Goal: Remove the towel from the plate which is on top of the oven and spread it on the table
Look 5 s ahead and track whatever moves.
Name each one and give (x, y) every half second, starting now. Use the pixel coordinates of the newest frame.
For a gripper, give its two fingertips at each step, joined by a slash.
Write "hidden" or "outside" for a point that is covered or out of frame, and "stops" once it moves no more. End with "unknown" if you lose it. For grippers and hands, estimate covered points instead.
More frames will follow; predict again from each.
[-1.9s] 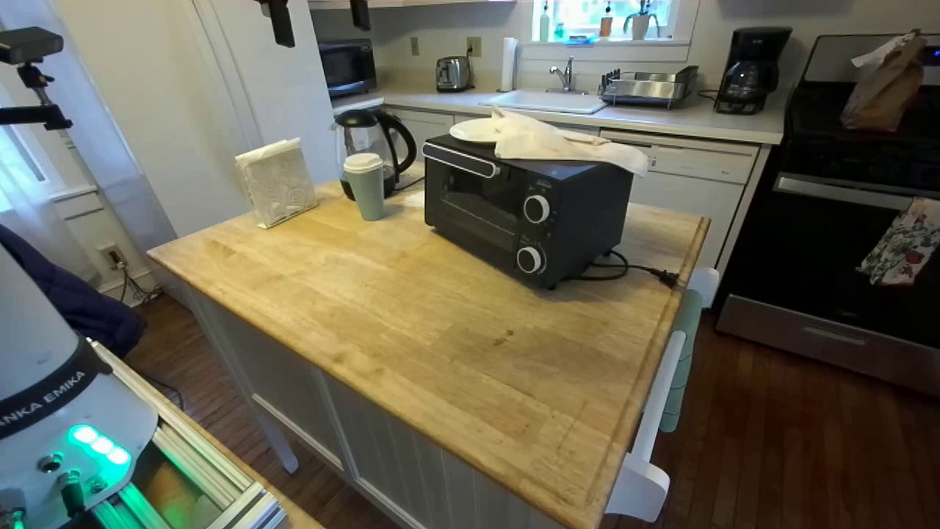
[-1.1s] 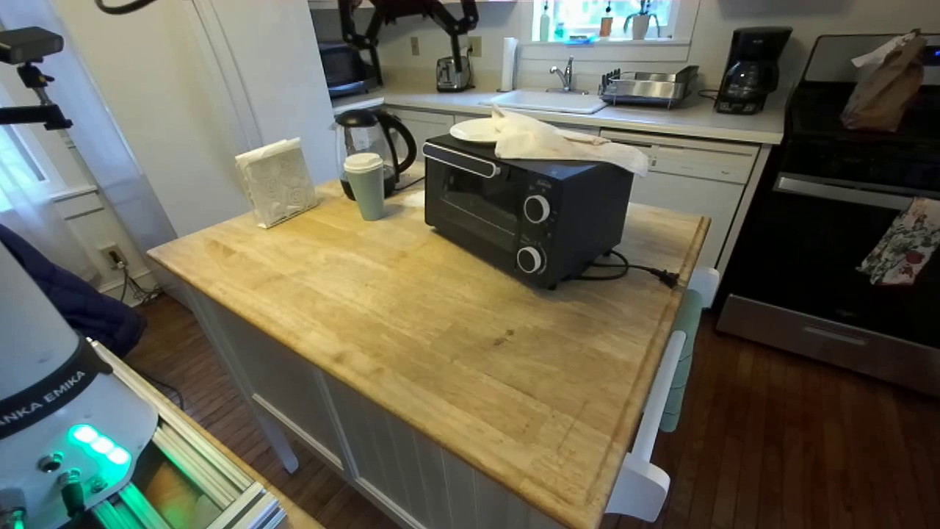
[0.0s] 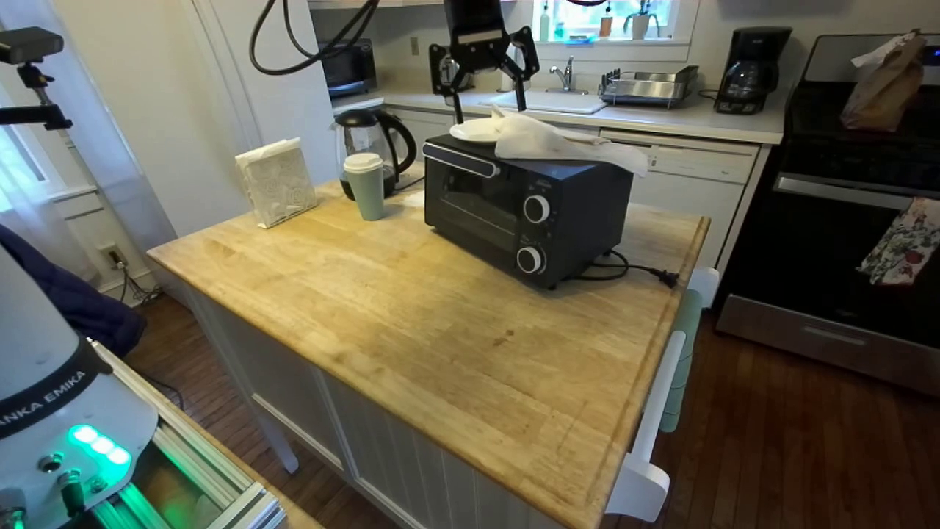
white towel: (555, 143) (555, 143) (555, 143) (555, 143) (555, 143) (557, 143) (559, 143) (555, 139) (521, 131) (491, 141) (458, 149)
gripper: (521, 110)/(464, 123) (533, 114)/(481, 133) (537, 114)/(487, 133) (533, 130)/(493, 145) (527, 134)/(490, 147) (523, 146)/(499, 154) (514, 154)/(512, 154) (497, 140)/(495, 140) (440, 97)/(438, 97) (410, 88)/(408, 88) (328, 103)/(325, 102)

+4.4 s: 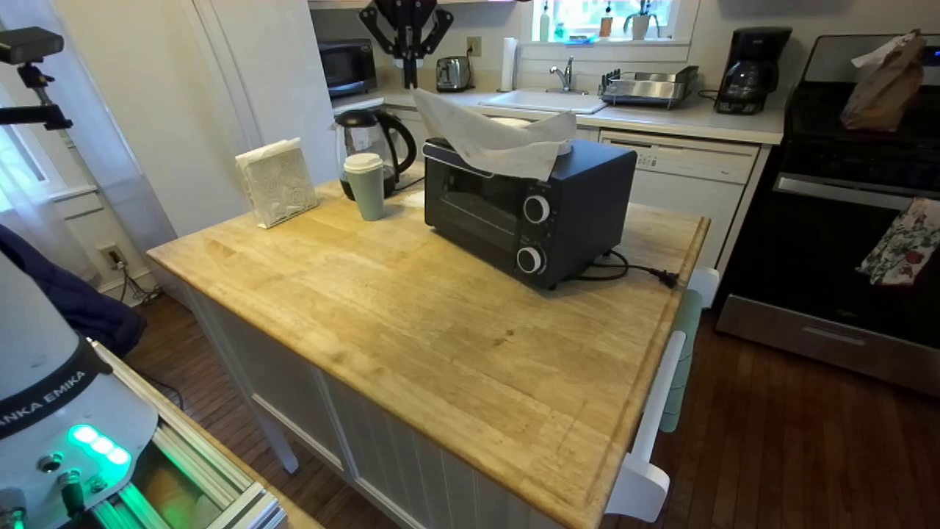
white towel: (498, 140) (464, 148) (431, 156) (386, 173) (344, 221) (345, 222) (378, 166) (403, 168) (424, 189) (446, 166) (471, 161)
toaster oven glass door: (472, 201) (472, 201) (472, 201) (460, 209) (438, 237) (436, 243) (452, 214) (468, 203) stops
gripper: (412, 88)/(410, 88) (349, 99)/(346, 99) (309, 107)/(306, 106) (279, 119)/(276, 119) (254, 157)/(252, 157) (288, 153)/(286, 153) (306, 84)/(305, 85) (310, 103)/(309, 104) (384, 97)/(382, 98) (435, 23)/(432, 25) outside

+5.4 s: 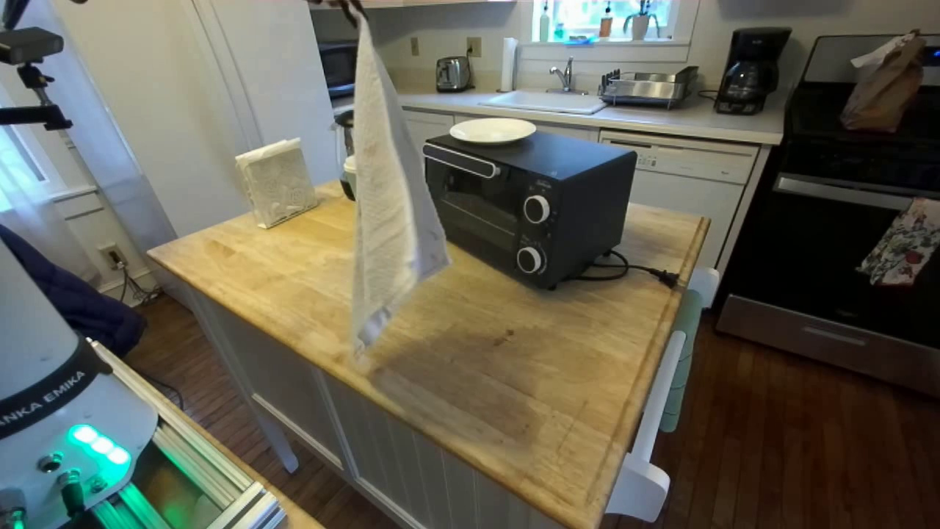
white towel: (389, 204) (345, 231) (348, 256) (336, 253) (332, 259) (329, 267) stops
gripper: (362, 14)/(358, 16) (322, 128)/(319, 129) (320, 158)/(318, 158) (295, 160)/(292, 161) (268, 147)/(241, 150) (284, 145)/(236, 144) (317, 186)/(264, 193) (325, 201)/(271, 210) (383, 238)/(330, 249) (418, 247)/(369, 263) (414, 247)/(364, 263)

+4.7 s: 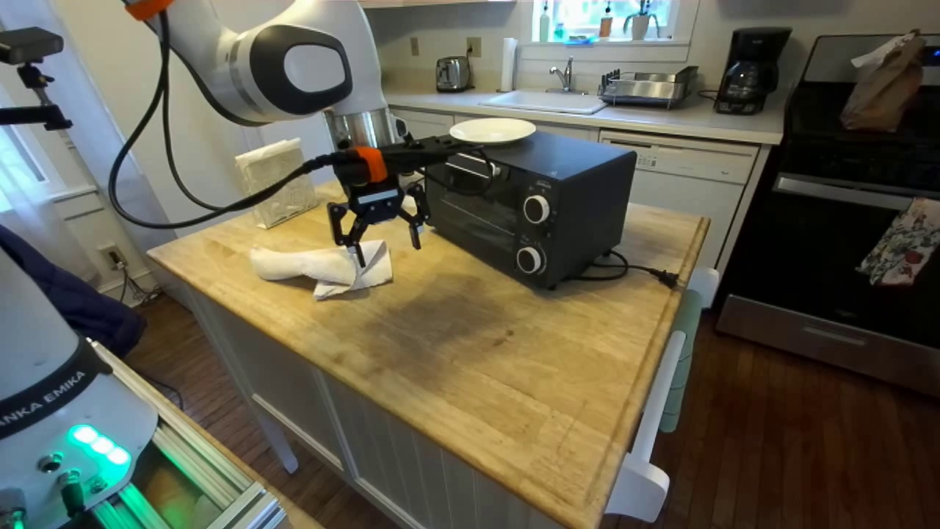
white towel: (329, 267) (329, 267) (329, 267) (329, 267) (329, 267) (329, 267) (329, 267) (328, 267) (316, 262) (295, 274) (287, 284)
gripper: (416, 248)/(366, 264) (394, 243)/(346, 258) (345, 241)/(311, 251) (345, 233)/(304, 245) (348, 235)/(301, 248) (377, 236)/(330, 249) (367, 259)/(342, 265) (355, 267)/(353, 267) (306, 248)/(303, 249) (241, 207)/(233, 209) (270, 211)/(239, 220)

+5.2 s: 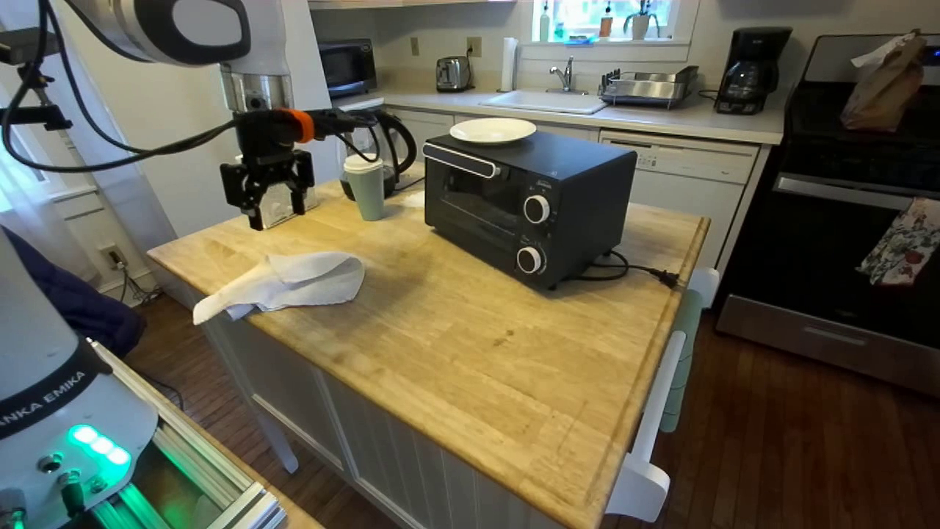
gripper: (300, 214)/(262, 228) (328, 231)/(287, 248) (328, 229)/(288, 247) (351, 208)/(318, 232) (334, 216)/(305, 240) (316, 219)/(293, 244) (281, 236)/(265, 259) (287, 244)/(279, 270) (299, 250)/(291, 277) stops

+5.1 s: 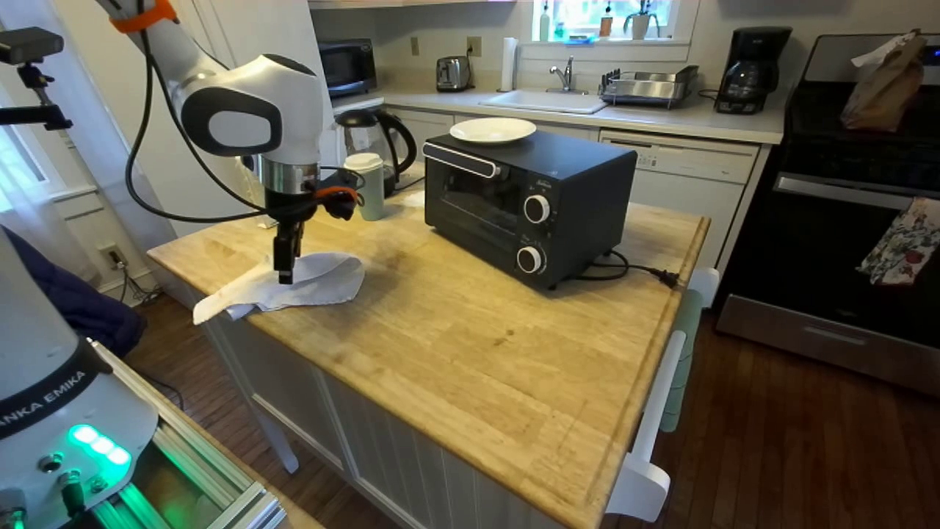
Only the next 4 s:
white towel: (286, 284) (287, 284) (288, 285) (290, 285) (293, 284) (293, 286) (292, 285) (292, 270) (304, 252)
gripper: (296, 256)/(288, 281) (293, 275)/(289, 287) (294, 278)/(293, 280) (298, 275)/(298, 277) (301, 270)/(301, 272) (299, 268)/(299, 270) (296, 260)/(296, 262) (310, 209)/(311, 210) (303, 180)/(306, 190)

